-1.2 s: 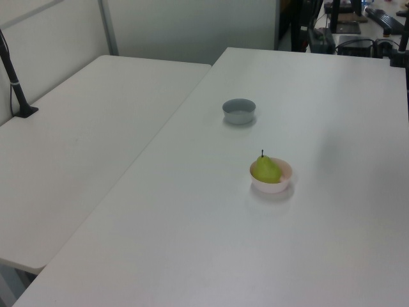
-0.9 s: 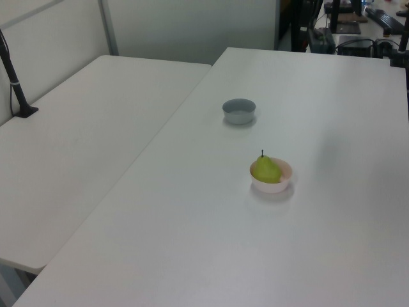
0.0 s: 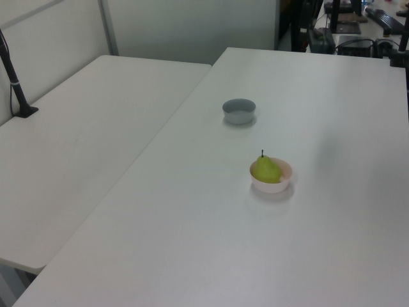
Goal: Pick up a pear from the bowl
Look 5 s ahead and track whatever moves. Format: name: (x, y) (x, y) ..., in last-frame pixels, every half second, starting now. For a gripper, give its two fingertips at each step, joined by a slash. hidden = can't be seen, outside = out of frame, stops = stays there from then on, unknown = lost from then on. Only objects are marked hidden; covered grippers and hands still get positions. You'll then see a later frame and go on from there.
green pear: (267, 171) (267, 171) (267, 171) (267, 171) (267, 171) (267, 171) (266, 170) (268, 157) (281, 119) (289, 81) (298, 58)
gripper: (307, 30)/(302, 40) (303, 40)/(306, 51) (297, 62)/(302, 74) (283, 104)/(286, 117) (272, 141)/(274, 157) (271, 156)/(272, 172) (267, 164)/(268, 175) (267, 155)/(268, 166) (282, 112)/(282, 121) (292, 73)/(291, 81) (299, 50)/(300, 58)

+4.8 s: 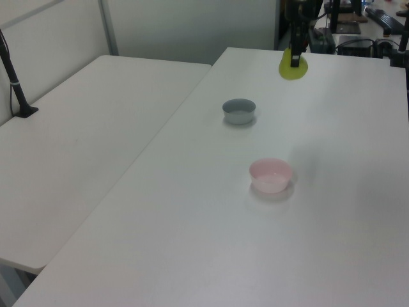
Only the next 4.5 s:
green pear: (293, 65) (304, 50) (296, 67) (291, 91) (291, 105) stops
gripper: (295, 58)/(294, 67) (306, 44)/(306, 52) (299, 60)/(298, 68) (294, 86)/(293, 94) (294, 101)/(292, 109) (295, 100)/(291, 111) (296, 84)/(291, 96) (299, 57)/(292, 67) (310, 36)/(302, 46) (317, 23)/(307, 32)

